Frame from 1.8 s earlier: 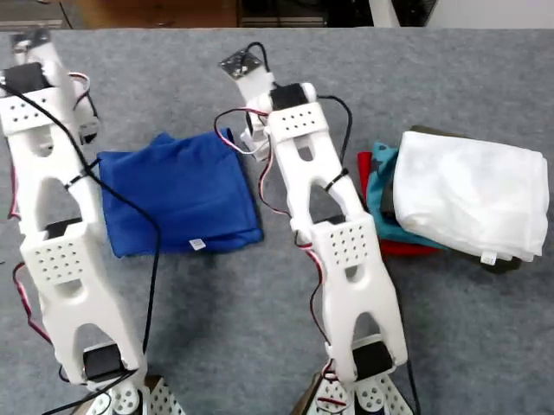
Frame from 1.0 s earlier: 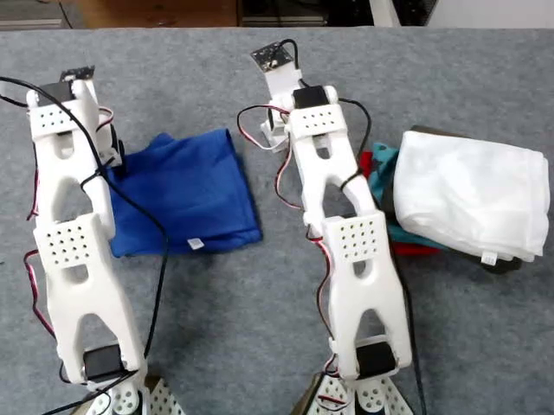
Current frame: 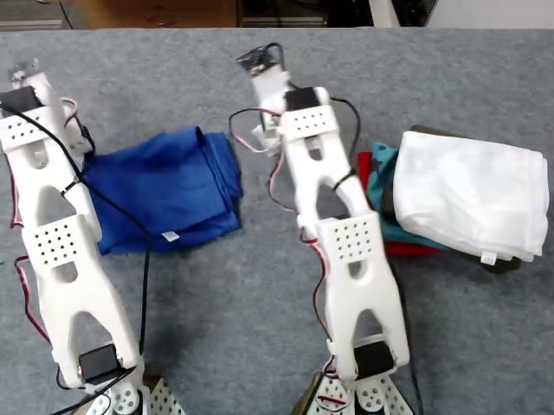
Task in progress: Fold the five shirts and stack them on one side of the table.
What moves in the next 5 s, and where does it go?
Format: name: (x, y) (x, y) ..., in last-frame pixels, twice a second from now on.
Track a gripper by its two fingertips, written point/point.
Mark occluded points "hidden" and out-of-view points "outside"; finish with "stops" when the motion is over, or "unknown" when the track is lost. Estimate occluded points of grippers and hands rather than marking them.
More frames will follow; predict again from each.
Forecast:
blue shirt: (162, 193) (161, 194) (158, 186) (168, 180) stops
left gripper: (90, 160)/(83, 162) (65, 144)/(43, 150) (65, 144)/(43, 150) (89, 139)/(67, 147) (113, 116)/(88, 127) (119, 132)/(95, 142) (99, 137)/(87, 141) (72, 135)/(65, 138) (55, 158)/(48, 160) (48, 200)/(40, 201) (44, 218)/(36, 218)
right gripper: (282, 150)/(275, 153) (216, 184)/(209, 188) (219, 169)/(212, 172) (237, 152)/(230, 156) (242, 165)/(235, 169) (251, 186)/(244, 188) (275, 148)/(267, 150) (295, 164)/(285, 168) (283, 180)/(267, 186) (250, 171)/(225, 180) (232, 171)/(208, 179)

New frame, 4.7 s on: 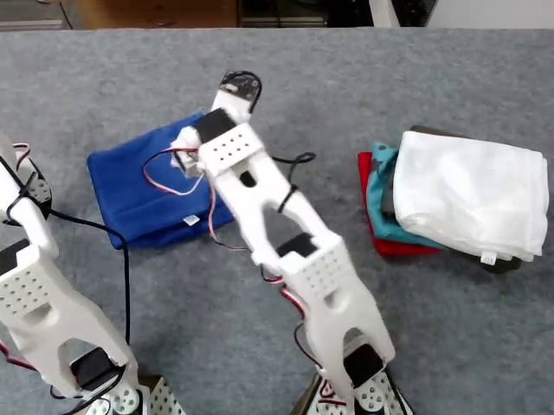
blue shirt: (168, 182) (167, 183) (166, 184) (165, 185) (197, 158) (347, 126) (454, 170) (493, 197) (505, 213) (502, 214) (484, 209)
left gripper: (45, 217)/(37, 217) (43, 218)/(35, 218) (41, 219)/(33, 219) (39, 220)/(31, 220) (27, 225)/(19, 225) outside outside outside outside outside outside
right gripper: (237, 168)/(208, 177) (229, 172)/(207, 179) (220, 177)/(207, 182) (213, 180)/(207, 182) (244, 142)/(237, 145) (374, 98)/(367, 101) (521, 144)/(515, 146) (552, 190)/(547, 194) (552, 196)/(544, 206) (478, 184)/(452, 182) (443, 188)/(419, 185)

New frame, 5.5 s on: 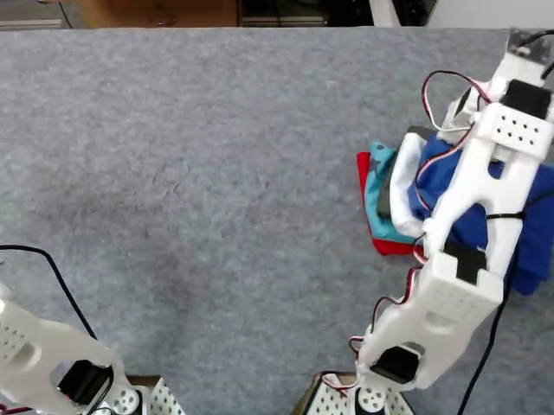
blue shirt: (486, 208) (486, 207) (486, 208) (487, 208) (497, 209) (498, 210) (477, 218) stops
left gripper: outside outside outside outside outside outside outside outside outside (79, 246)/(70, 252) (126, 295)/(118, 298)
right gripper: (474, 150)/(452, 150) (458, 160)/(438, 156) (518, 160)/(501, 156) (534, 177)/(519, 174) (531, 181)/(515, 177) (479, 200)/(461, 195) (443, 227)/(427, 223) (477, 196)/(461, 192) (425, 222)/(413, 221) (379, 246)/(370, 248) (348, 265)/(341, 268)

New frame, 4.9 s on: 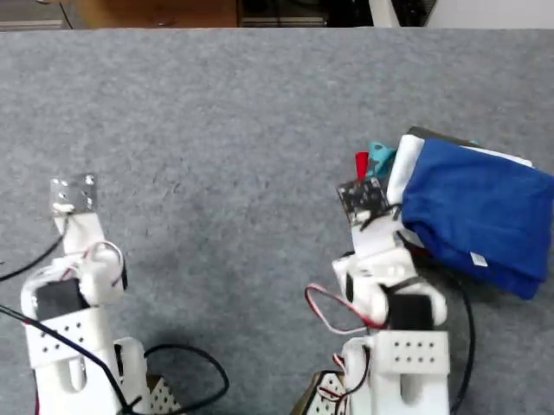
left gripper: (123, 290)/(114, 294) (139, 312)/(131, 315) (141, 316)/(132, 319) (142, 320)/(133, 323) stops
right gripper: (352, 262)/(345, 265) (333, 275)/(326, 280) (334, 280)/(327, 285) (334, 284)/(327, 289) stops

